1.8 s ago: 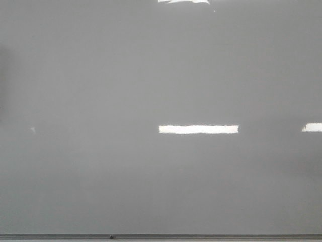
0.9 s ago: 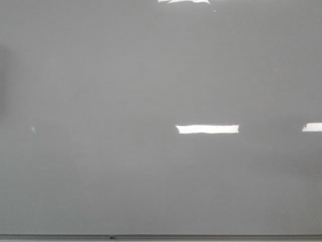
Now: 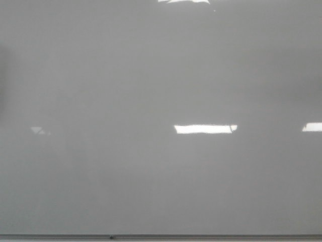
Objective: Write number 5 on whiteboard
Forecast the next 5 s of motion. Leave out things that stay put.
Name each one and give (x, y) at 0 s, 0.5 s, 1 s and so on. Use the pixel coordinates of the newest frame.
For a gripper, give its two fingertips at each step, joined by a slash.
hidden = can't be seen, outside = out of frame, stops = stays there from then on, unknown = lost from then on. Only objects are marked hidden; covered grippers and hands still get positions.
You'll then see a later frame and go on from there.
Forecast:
black whiteboard marker with taped magnet: hidden hidden hidden hidden hidden hidden hidden (64, 35) (105, 45) (136, 54) (140, 56)
left gripper: outside outside outside outside outside outside outside (49, 56)/(58, 45) (82, 73)/(93, 61) (108, 88)/(122, 73) (111, 91)/(125, 76)
right gripper: outside outside outside outside outside outside outside outside (274, 21)/(244, 0) (222, 32)/(194, 7) (187, 40)/(161, 13)

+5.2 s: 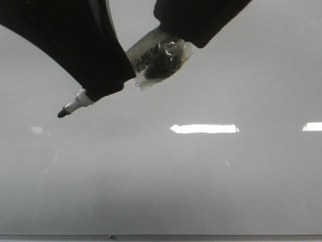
black whiteboard marker with taped magnet: (141, 57) (149, 64) (227, 8) hidden (272, 17) (253, 32) (259, 51) (236, 69) (248, 54) (236, 24) (191, 62)
left gripper: (112, 92)/(126, 77) (108, 93)/(115, 60) outside outside outside outside outside outside outside outside (148, 129)/(132, 53)
right gripper: (188, 40)/(162, 14) (194, 47)/(168, 23) outside outside outside (257, 40)/(258, 28) (268, 56)/(271, 12) (244, 80)/(244, 30) (254, 68)/(253, 25) (258, 46)/(269, 26) (251, 93)/(235, 56)

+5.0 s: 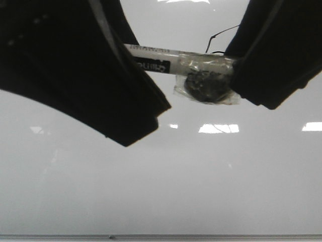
black whiteboard marker with taped magnet: (189, 65) (189, 65) (182, 63) (55, 13) hidden (1, 6) (1, 37) (1, 47) stops
left gripper: (148, 129)/(132, 53) (157, 92)/(153, 58) (149, 91)/(148, 60) (27, 27)/(30, 10) outside outside (1, 49)/(0, 48) (3, 62)/(0, 60) outside outside outside
right gripper: (251, 96)/(232, 58) (250, 95)/(232, 58) (269, 105)/(234, 73) outside outside outside outside outside outside outside outside

